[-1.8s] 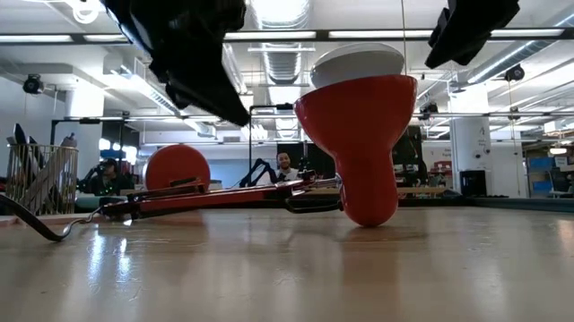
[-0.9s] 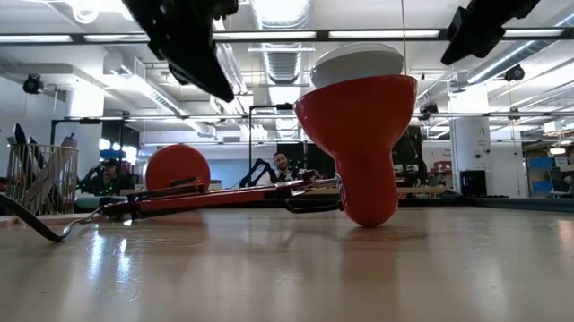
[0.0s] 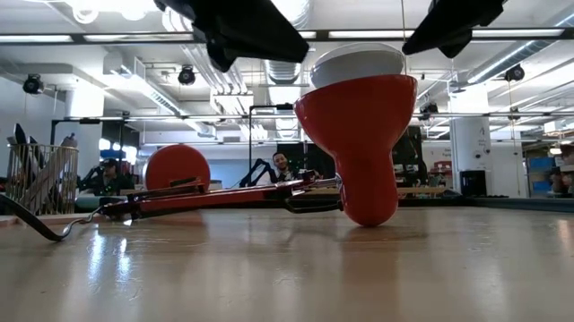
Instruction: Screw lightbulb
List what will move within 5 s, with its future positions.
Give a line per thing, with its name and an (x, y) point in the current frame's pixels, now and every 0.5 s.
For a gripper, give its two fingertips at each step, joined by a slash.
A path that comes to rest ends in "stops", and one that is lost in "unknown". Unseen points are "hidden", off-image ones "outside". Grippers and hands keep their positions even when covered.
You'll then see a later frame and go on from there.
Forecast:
red desk lamp: (300, 156) (290, 153) (269, 152) (269, 152) (305, 158) (309, 159) (309, 159) (306, 158) stops
white lightbulb: (360, 88) (346, 81) (312, 81) (312, 81) (363, 92) (370, 94) (369, 93) (367, 92) (366, 91) (363, 87) (362, 86)
robot's left gripper: (305, 57)/(307, 53) (278, 97)/(279, 94) (244, 90)/(245, 87) (228, 107)/(228, 104) (305, 110)/(307, 108) (327, 65)/(330, 61) (325, 79)/(328, 77) (304, 94)/(306, 92) (327, 55)/(330, 51) (311, 89)/(314, 87) (263, 32)/(265, 28)
robot's right gripper: (409, 47)/(408, 47) (388, 50)/(388, 50) (385, 54)/(385, 54) (383, 58)/(383, 58) (418, 60)/(418, 60) (401, 73)/(401, 73) (401, 68)/(401, 68) (412, 49)/(412, 49) (390, 74)/(390, 74) (404, 51)/(404, 51) (406, 38)/(406, 38)

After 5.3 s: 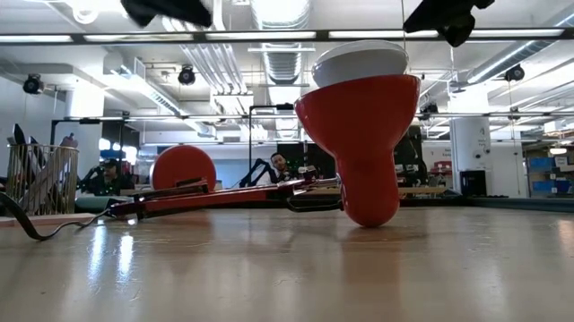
robot's left gripper: (213, 20)/(212, 16) (225, 34)/(226, 27) (250, 51)/(253, 45) (242, 20)/(245, 6) (254, 38)/(253, 21) (283, 7)/outside (269, 1)/outside outside (271, 46)/(271, 45) (303, 63)/(303, 62) (314, 91)/(314, 91)
robot's right gripper: (408, 25)/(408, 25) (392, 7)/(392, 13) (367, 16)/(368, 27) (363, 9)/(368, 30) (417, 53)/(417, 73) (453, 33)/(439, 55) (439, 44)/(438, 46) (465, 43)/(465, 43) (451, 43)/(451, 43) (434, 43)/(434, 43) (423, 49)/(423, 49)

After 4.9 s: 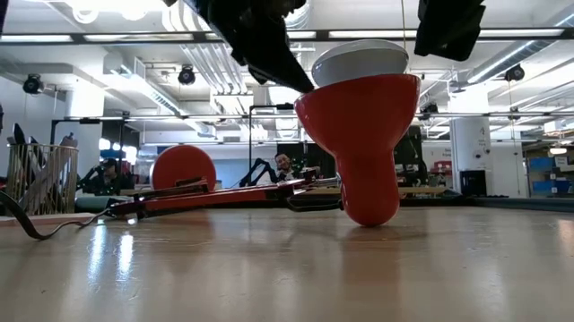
red desk lamp: (302, 156) (301, 156) (301, 156) (301, 156) (300, 156) (300, 156) (300, 156) (303, 156) (309, 157) (317, 157) (317, 154)
white lightbulb: (362, 86) (361, 86) (359, 86) (358, 87) (357, 87) (358, 86) (359, 86) (359, 88) (366, 89) (376, 89) (378, 86)
robot's left gripper: (309, 91)/(309, 91) (315, 86)/(315, 86) (300, 75)/(299, 75) (309, 81)/(309, 81) (302, 69)/(302, 69) (300, 90)/(300, 90) (311, 97)/(311, 97) (309, 93)/(309, 93) (289, 85)/(289, 85) (326, 96)/(326, 95) (327, 75)/(327, 75)
robot's right gripper: (424, 49)/(424, 49) (415, 55)/(415, 55) (409, 82)/(409, 82) (414, 52)/(414, 52) (412, 79)/(412, 79) (420, 55)/(420, 55) (413, 64)/(413, 64) (407, 86)/(407, 86) (421, 95)/(421, 95) (430, 79)/(430, 79) (424, 81)/(424, 81)

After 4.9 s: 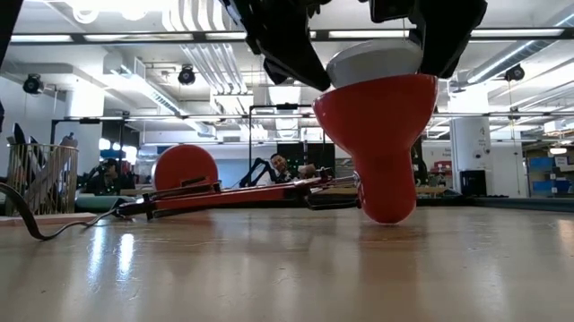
red desk lamp: (317, 154) (320, 156) (319, 155) (319, 155) (319, 155) (319, 155) (320, 154) (321, 154) (325, 156) stops
white lightbulb: (378, 85) (379, 88) (378, 85) (379, 85) (382, 85) (384, 84) (384, 84) (384, 83) (390, 87) (395, 89) (396, 89)
robot's left gripper: (327, 82)/(327, 82) (322, 81)/(321, 81) (326, 88)/(326, 88) (319, 86)/(319, 85) (328, 85)/(328, 85) (329, 58)/(329, 58) (331, 75)/(332, 75) (329, 80)/(329, 80) (325, 74)/(325, 74) (314, 83)/(314, 83) (343, 94)/(343, 94)
robot's right gripper: (426, 83)/(426, 83) (429, 78)/(429, 78) (425, 61)/(425, 61) (437, 76)/(437, 76) (433, 49)/(433, 49) (438, 67)/(438, 67) (440, 37)/(440, 37) (457, 14)/(457, 14) (437, 67)/(437, 67) (462, 44)/(462, 44) (448, 54)/(448, 54)

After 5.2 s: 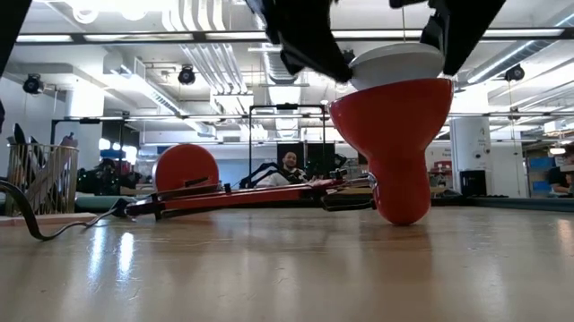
red desk lamp: (328, 157) (328, 157) (328, 157) (328, 157) (327, 157) (324, 158) (321, 158) (320, 158) stops
white lightbulb: (397, 89) (398, 89) (395, 89) (393, 89) (392, 89) (389, 90) (383, 91) (383, 91) (382, 87) stops
robot's left gripper: (347, 81)/(347, 80) (339, 84)/(339, 84) (336, 65)/(336, 65) (336, 82)/(336, 82) (344, 65)/(344, 65) (339, 97)/(339, 96) (352, 86)/(352, 85) (334, 104)/(334, 104) (340, 87)/(340, 87) (309, 103)/(309, 103) (332, 100)/(333, 100)
robot's right gripper: (453, 67)/(453, 67) (469, 47)/(469, 47) (435, 83)/(435, 83) (459, 61)/(459, 61) (432, 82)/(432, 82) (450, 53)/(450, 53) (447, 78)/(447, 78) (440, 67)/(440, 67) (431, 76)/(431, 76) (437, 65)/(437, 65) (423, 60)/(423, 60)

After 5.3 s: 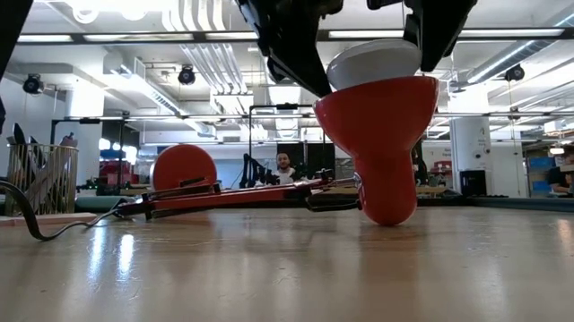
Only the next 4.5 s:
red desk lamp: (317, 156) (315, 155) (313, 155) (312, 155) (312, 155) (306, 153) stops
white lightbulb: (378, 86) (375, 85) (373, 84) (373, 83) (375, 83) (368, 80) (366, 77) (361, 77) (361, 77) (366, 76)
robot's left gripper: (328, 95)/(328, 94) (319, 83)/(319, 83) (319, 87)/(319, 87) (308, 74)/(308, 73) (323, 83)/(323, 83) (319, 46)/(319, 46) (307, 79)/(307, 79) (301, 52)/(301, 52) (298, 74)/(298, 74) (306, 64)/(306, 64)
robot's right gripper: (426, 67)/(426, 67) (423, 66)/(423, 66) (432, 55)/(432, 55) (412, 70)/(412, 70) (428, 46)/(428, 46) (421, 67)/(421, 67) (425, 53)/(425, 53) (410, 71)/(410, 71) (427, 39)/(427, 39) (417, 60)/(417, 60)

